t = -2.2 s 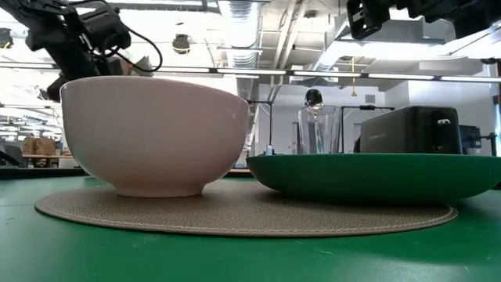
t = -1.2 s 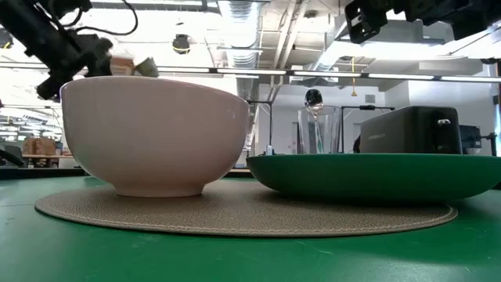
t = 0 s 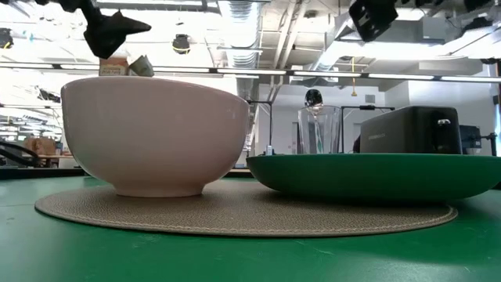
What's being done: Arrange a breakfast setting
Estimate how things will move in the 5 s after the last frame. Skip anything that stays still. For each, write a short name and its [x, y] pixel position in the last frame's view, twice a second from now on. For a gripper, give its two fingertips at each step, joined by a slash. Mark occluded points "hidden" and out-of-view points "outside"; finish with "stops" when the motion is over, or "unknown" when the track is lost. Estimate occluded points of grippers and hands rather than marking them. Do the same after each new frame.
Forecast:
robot's left gripper: [150, 26]/outside outside outside outside [241, 6]/outside [238, 18]/outside stops
robot's right gripper: outside outside outside [389, 39]/[400, 50] [382, 91]/[396, 94] [378, 110]/[388, 111] [380, 114]/[390, 115] [380, 119]/[391, 119] [379, 119]/[389, 119] [380, 122]/[390, 123] [382, 123]/[387, 123]

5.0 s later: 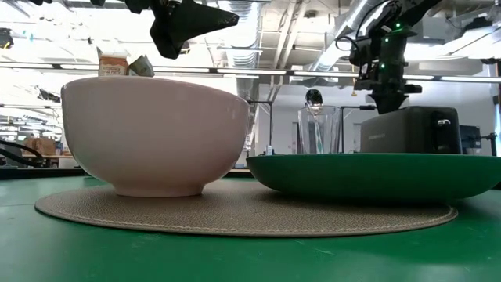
bagel half: hidden [387, 117] [384, 101] [376, 76] [364, 54] [350, 52] [347, 84] [353, 138] [355, 166] hidden hidden
robot's right gripper: [382, 123]/[387, 123] [382, 106]/[387, 107] [381, 90]/[386, 90] [377, 70]/[382, 71] [367, 33]/[370, 37] [352, 36]/[353, 43] [347, 62]/[347, 71] [352, 119]/[351, 127] [354, 146]/[353, 156] [356, 126]/[354, 145] [399, 39]/[384, 70]

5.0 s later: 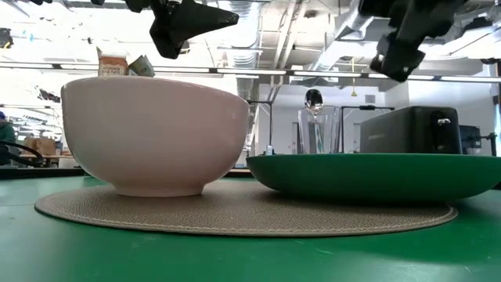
robot's left gripper: [238, 19]/outside [236, 15]/outside [230, 1]/outside [230, 1]/outside [230, 1]/outside [230, 2]/outside [230, 2]/outside [230, 3]/outside [230, 3]/outside [231, 6]/outside [231, 8]/outside
robot's right gripper: [399, 39]/[384, 70] [415, 35]/[394, 70] outside outside outside outside outside outside outside outside outside

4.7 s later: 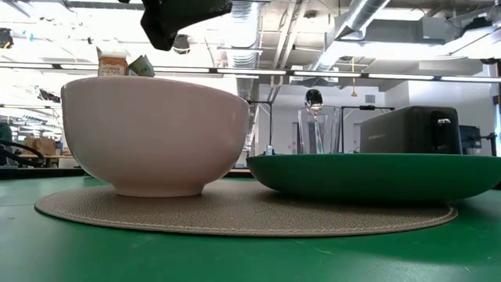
red apple: hidden hidden hidden hidden hidden hidden hidden [391, 0] [311, 2] [296, 10] [281, 18]
robot's left gripper: [231, 6]/outside [231, 8]/outside [231, 9]/outside [230, 10]/outside [230, 10]/outside [230, 10]/outside [234, 22]/outside [248, 11]/outside [250, 9]/outside outside [275, 16]/outside
robot's right gripper: outside outside outside outside outside outside outside outside/[372, 11] outside/[297, 11] [277, 0]/[271, 35] outside/[267, 32]

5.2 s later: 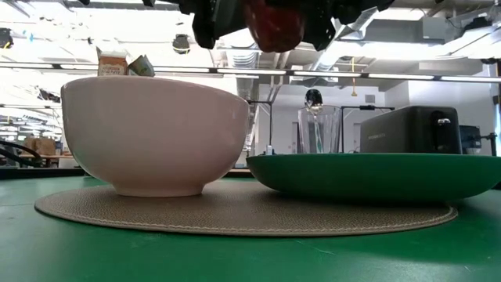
red apple: [275, 21] [275, 21] [274, 26] [269, 41] [259, 67] [254, 103] [255, 126] [255, 141] [255, 157] stops
robot's left gripper: [276, 16]/outside [276, 14]/outside [275, 16]/outside [269, 28]/[284, 9] [254, 67]/[273, 56] [248, 99]/[270, 93] [248, 121]/[271, 117] [248, 140]/[272, 137] [245, 153]/[270, 152] [248, 154]/[276, 153] [246, 147]/[276, 145]
robot's right gripper: outside/[267, 32] outside/[267, 33] outside/[268, 34] outside/[328, 8] outside/[365, 30] [410, 1]/[368, 38] stops

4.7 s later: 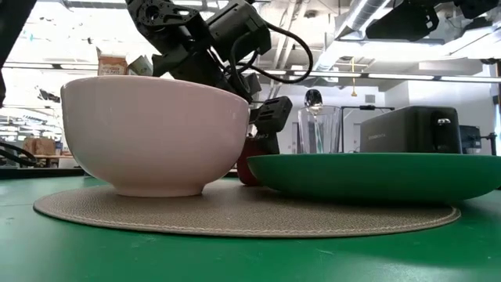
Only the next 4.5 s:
robot's left gripper: [246, 155]/[276, 154] [247, 139]/[276, 136] [257, 99]/[284, 88] [275, 35]/outside [259, 17]/outside [248, 19]/outside [245, 17]/outside [244, 21]/outside stops
robot's right gripper: outside/[368, 36] outside/[368, 36] outside/[368, 36] outside/[368, 38] [381, 58]/[370, 98] [358, 131]/[366, 157] [351, 163]/[360, 184] [353, 168]/[358, 183] [355, 171]/[357, 180] [354, 144]/[354, 151]

